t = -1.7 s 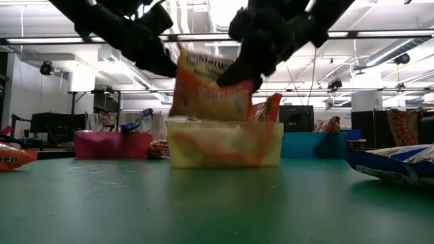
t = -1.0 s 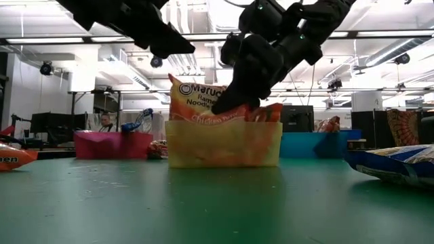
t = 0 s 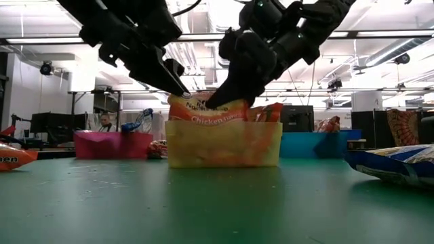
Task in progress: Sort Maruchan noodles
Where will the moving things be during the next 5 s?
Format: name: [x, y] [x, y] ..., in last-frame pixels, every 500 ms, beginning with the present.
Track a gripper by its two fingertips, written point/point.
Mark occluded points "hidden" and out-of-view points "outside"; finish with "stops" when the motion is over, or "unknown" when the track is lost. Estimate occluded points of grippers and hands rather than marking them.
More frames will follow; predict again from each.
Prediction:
red ramen packet: hidden hidden hidden hidden hidden hidden hidden hidden hidden [236, 87] [241, 54]
robot's left gripper: [186, 96]/[181, 94] [185, 98]/[179, 95] [176, 67]/[170, 64] [171, 30]/[165, 27] [171, 49]/[168, 48] [166, 54]/[163, 53] [166, 56]/[164, 56] [167, 55]/[164, 54] [173, 42]/[171, 41] [175, 38]/[173, 37] [179, 23]/[179, 20]
robot's right gripper: [208, 109]/[208, 110] [209, 113]/[209, 115] [214, 78]/[215, 87] [223, 40]/[226, 51] [227, 70]/[232, 77] [229, 116]/[236, 119] [224, 144]/[235, 144] [228, 153]/[233, 152] [227, 131]/[228, 131] [227, 76]/[228, 76] [237, 44]/[237, 44]

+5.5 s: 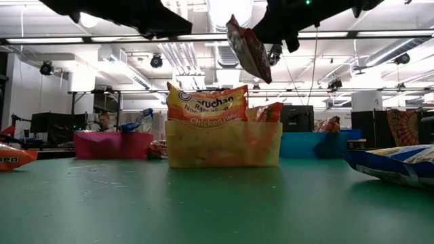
red ramen packet: [249, 50] [250, 52] [253, 50] [255, 52] [255, 57] [251, 58] [246, 43] [227, 9] [220, 9] [223, 11] [224, 15]
robot's left gripper: [190, 31]/[190, 27] [202, 38]/[205, 35] [211, 35]/[214, 31] [234, 42]/[241, 35] [234, 51]/[242, 43] [237, 52]/[238, 51] [236, 33]/[236, 33] outside outside outside outside
robot's right gripper: [245, 40]/[245, 40] [247, 41]/[248, 41] [251, 39]/[251, 39] [251, 40]/[251, 40] [248, 49]/[248, 49] [246, 51]/[246, 51] [250, 7]/[253, 24] outside/[269, 19] [245, 6]/[241, 27] outside/[251, 15] outside/[234, 15]

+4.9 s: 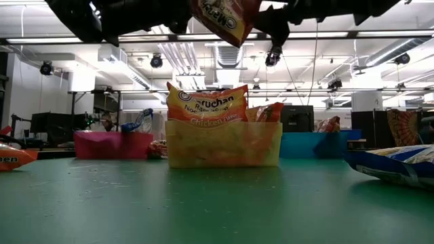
red ramen packet: [224, 14] [223, 18] [221, 23] [244, 49] [272, 79] [301, 109] [306, 117] [307, 132] stops
robot's left gripper: outside outside outside [170, 27]/[171, 22] [168, 27]/[169, 22] [168, 28]/[169, 23] [168, 28]/[169, 23] [169, 28]/[170, 24] [169, 29]/[170, 24] [168, 30]/[169, 25] [171, 34]/[172, 30]
robot's right gripper: outside/[239, 19] [222, 3]/[222, 13] [228, 10]/[227, 13] [263, 60]/[265, 60] [302, 102]/[304, 102] [312, 109]/[314, 109] [308, 102]/[310, 102] [313, 127]/[315, 126] [310, 135]/[318, 133] [307, 110]/[320, 108] [290, 82]/[299, 88]

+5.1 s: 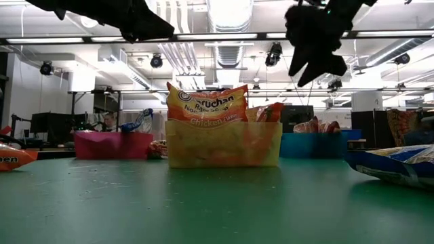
blue ramen packet: [401, 166] [401, 166] [401, 166] [401, 166] [401, 166] [402, 165] [402, 165] [399, 150] [359, 69] [275, 10] [208, 17]
robot's left gripper: [172, 35]/[173, 30] [172, 34]/[173, 30] [172, 33]/[174, 28] [173, 31]/[174, 25] [173, 30]/[174, 25] [173, 30]/[174, 25] [173, 30]/[174, 25] [173, 30]/[174, 25] [168, 16]/[169, 8] outside outside
robot's right gripper: [291, 77]/[299, 85] [390, 70]/[389, 90] outside outside outside outside/[397, 135] outside/[413, 178] outside/[431, 154] [362, 35]/[362, 35] outside [202, 17]/[202, 17]

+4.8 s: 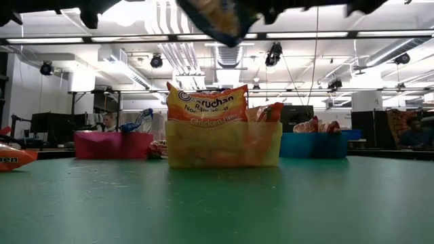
blue ramen packet: [217, 12] [194, 24] [170, 37] [156, 46] [155, 49] [154, 52] [146, 57] [130, 73] [120, 98] [120, 115] [120, 123]
robot's left gripper: outside outside [140, 20]/[139, 6] [156, 42]/[157, 33] [160, 44]/[161, 41] [159, 41]/[160, 40] [148, 52]/[150, 51] [127, 64]/[130, 64] [121, 97]/[123, 97] [122, 114]/[125, 114] [128, 124]/[130, 124]
robot's right gripper: outside [173, 26]/[173, 26] [165, 29]/[165, 29] [165, 30]/[165, 30] [165, 33]/[166, 33] [172, 24]/[176, 27] [220, 5]/[221, 11] [254, 27]/[254, 32] [263, 56]/[263, 60] [262, 55]/[262, 59] [264, 59]/[263, 63]

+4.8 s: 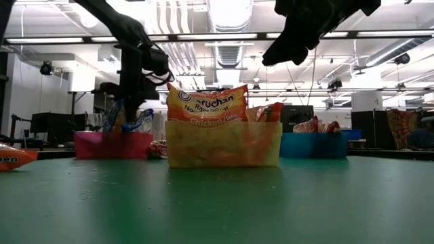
red ramen packet: [167, 149] [167, 149] [167, 149] [167, 149] [167, 149] [167, 149] [167, 149] [170, 149] [178, 150] stops
robot's left gripper: [125, 121]/[128, 122] [128, 123]/[132, 124] [133, 103]/[142, 104] [161, 79]/[167, 77] [175, 97]/[176, 99] [179, 115]/[181, 119] [177, 123]/[179, 128] [176, 144]/[178, 148] [194, 131]/[195, 132] [183, 114]/[183, 115] [169, 133]/[169, 134]
robot's right gripper: [264, 59]/[263, 63] [264, 59]/[263, 63] [264, 59]/[263, 63] [265, 61]/[264, 65] [271, 69]/[270, 72] [267, 64]/[266, 68] [256, 69]/[259, 73] [239, 76]/[242, 79] [229, 89]/[233, 93] [214, 92]/[221, 97] [211, 115]/[221, 122]

